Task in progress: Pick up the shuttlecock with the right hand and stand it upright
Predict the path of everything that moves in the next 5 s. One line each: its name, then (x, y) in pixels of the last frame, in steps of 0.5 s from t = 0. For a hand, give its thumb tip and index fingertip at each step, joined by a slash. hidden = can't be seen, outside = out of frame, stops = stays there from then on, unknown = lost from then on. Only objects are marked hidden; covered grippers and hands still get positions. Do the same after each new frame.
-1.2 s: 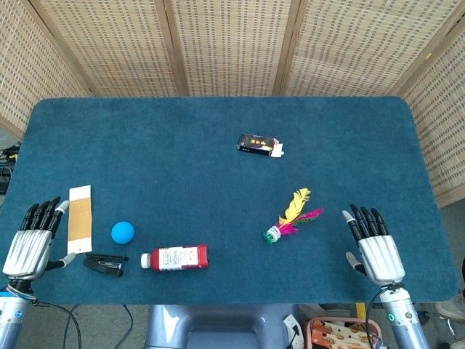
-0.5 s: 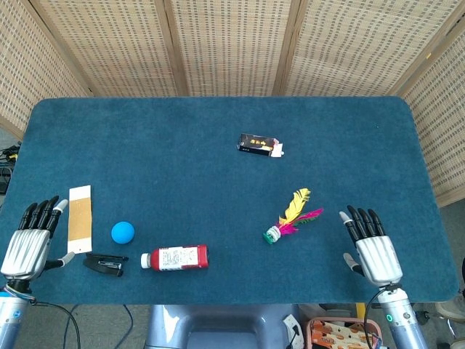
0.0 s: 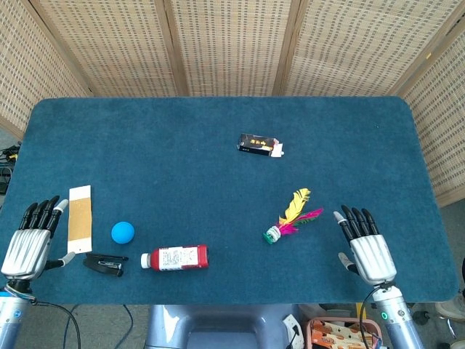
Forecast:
right robot hand: (340, 254)/(335, 212) (319, 241)/(313, 210) (302, 229)/(299, 205) (300, 221)/(297, 200) (301, 220)/(298, 201) (299, 220)/(297, 204) (299, 217)/(297, 207) (299, 215)/(297, 208) (299, 214)/(296, 209) (299, 213)/(296, 207) (301, 207)/(298, 201)

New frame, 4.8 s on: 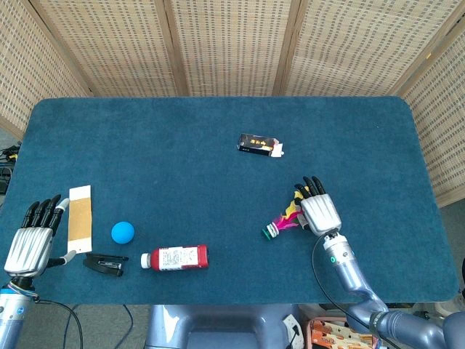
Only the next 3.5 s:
feathered shuttlecock: (290, 216) (299, 201) (308, 190) (320, 181) (325, 181) (324, 185) (323, 187) (320, 188)
right robot hand: (299, 212)/(296, 205) (304, 201)/(302, 194) (314, 191)/(311, 185) (324, 184)/(321, 177) (328, 185)/(326, 177) (330, 188)/(326, 171) (335, 201)/(332, 172) (343, 211)/(341, 175)

